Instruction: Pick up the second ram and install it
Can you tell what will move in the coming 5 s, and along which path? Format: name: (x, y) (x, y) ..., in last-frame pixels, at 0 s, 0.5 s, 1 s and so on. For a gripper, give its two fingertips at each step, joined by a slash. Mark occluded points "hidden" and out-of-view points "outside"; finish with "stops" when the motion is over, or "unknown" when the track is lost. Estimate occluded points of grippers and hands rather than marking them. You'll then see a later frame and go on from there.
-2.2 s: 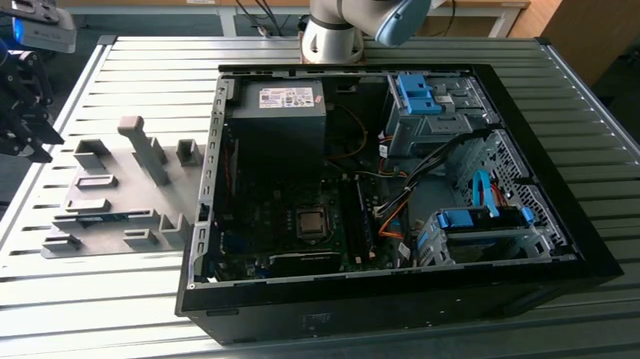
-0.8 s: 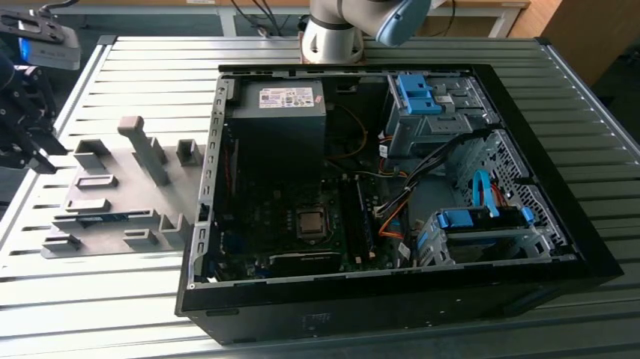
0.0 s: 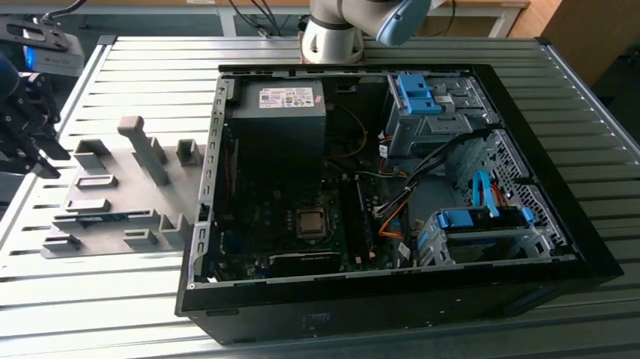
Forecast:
gripper: (62, 171)/(54, 188) (66, 174)/(58, 191) (70, 178)/(62, 196) (72, 182)/(65, 199) (73, 182)/(65, 199) (76, 186)/(68, 203) (77, 188)/(70, 204) (78, 188)/(70, 205) (78, 188)/(70, 205) (79, 189)/(71, 206) (82, 193)/(75, 210)

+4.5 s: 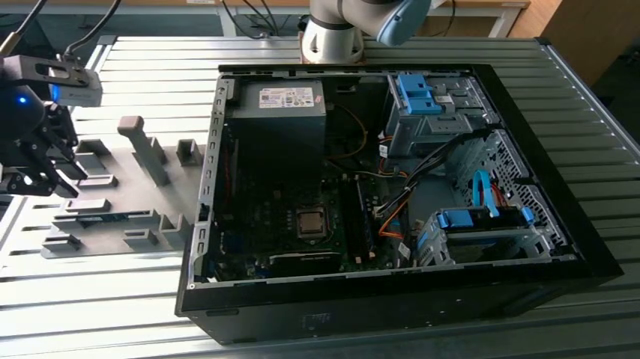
gripper: (79, 189)/(71, 206) (82, 193)/(75, 210) (85, 197)/(78, 213) (88, 200)/(82, 217) (91, 205)/(84, 221) (92, 206)/(86, 223) (94, 209)/(88, 225) (97, 212)/(91, 228) (99, 215)/(94, 231) stops

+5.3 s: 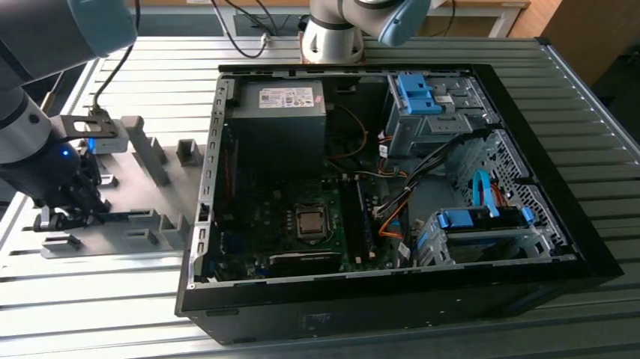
green RAM stick: (104, 218) (104, 218) (104, 218) (104, 218) (104, 218) (101, 217) (99, 214) (96, 212) (94, 209) (91, 206) (90, 204)
gripper: (102, 221)/(99, 232) (102, 221)/(99, 232) (101, 224)/(100, 230) (101, 226)/(100, 228) (101, 226)/(100, 228) (101, 225)/(100, 228) (98, 223)/(97, 225) (93, 219)/(93, 221) (89, 214)/(88, 217) stops

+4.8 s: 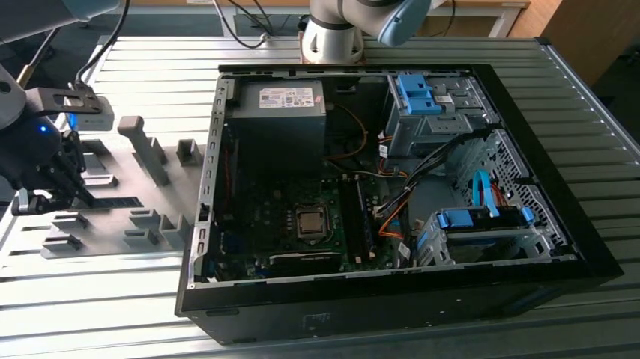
green RAM stick: (90, 204) (90, 204) (88, 203) (87, 201) (86, 199) (86, 198) (85, 198) (83, 196) (81, 194) (79, 192) (77, 189)
gripper: (87, 213)/(86, 215) (87, 213)/(86, 215) (86, 212)/(85, 214) (84, 210)/(83, 212) (82, 208)/(81, 210) (81, 207)/(80, 210) (81, 207)/(80, 209) (81, 207)/(80, 209) (80, 206)/(79, 209) (78, 204)/(77, 206) (73, 200)/(73, 202)

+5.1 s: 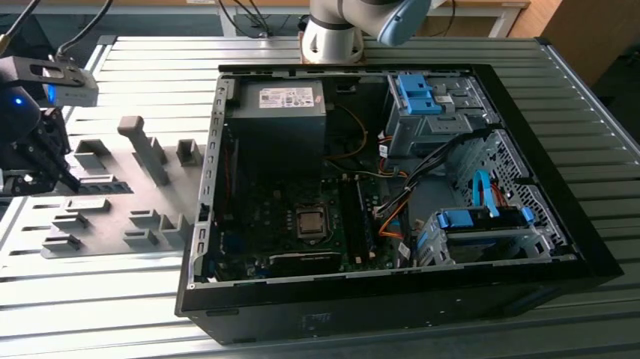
green RAM stick: (77, 189) (74, 184) (71, 181) (69, 178) (67, 176) (66, 175) (65, 174) (65, 173) (64, 173) (62, 171) (58, 167)
gripper: (73, 199)/(72, 201) (68, 195)/(67, 197) (64, 191)/(63, 194) (61, 189)/(60, 191) (60, 187)/(59, 189) (58, 185)/(57, 188) (58, 185)/(56, 188) (57, 185)/(56, 187) (57, 185)/(56, 187) (54, 182)/(53, 185) (51, 179)/(50, 181)

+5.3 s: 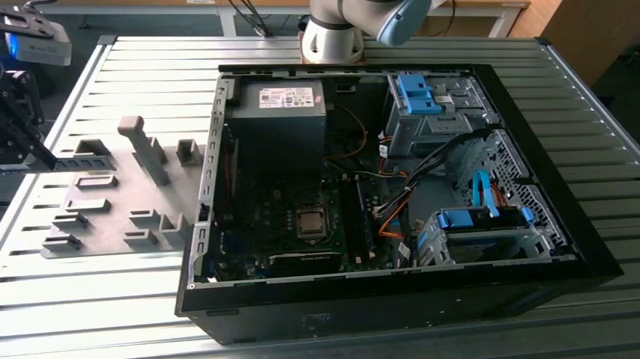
green RAM stick: (56, 165) (52, 162) (47, 157) (43, 153) (36, 145) (29, 136) (21, 128) (14, 120) (11, 115) (11, 114) (16, 114)
gripper: (48, 176)/(47, 179) (45, 173)/(44, 176) (42, 170)/(41, 173) (38, 166)/(36, 169) (31, 160)/(30, 163) (22, 152)/(21, 155) (14, 144)/(12, 147) (5, 136)/(3, 139) outside stops

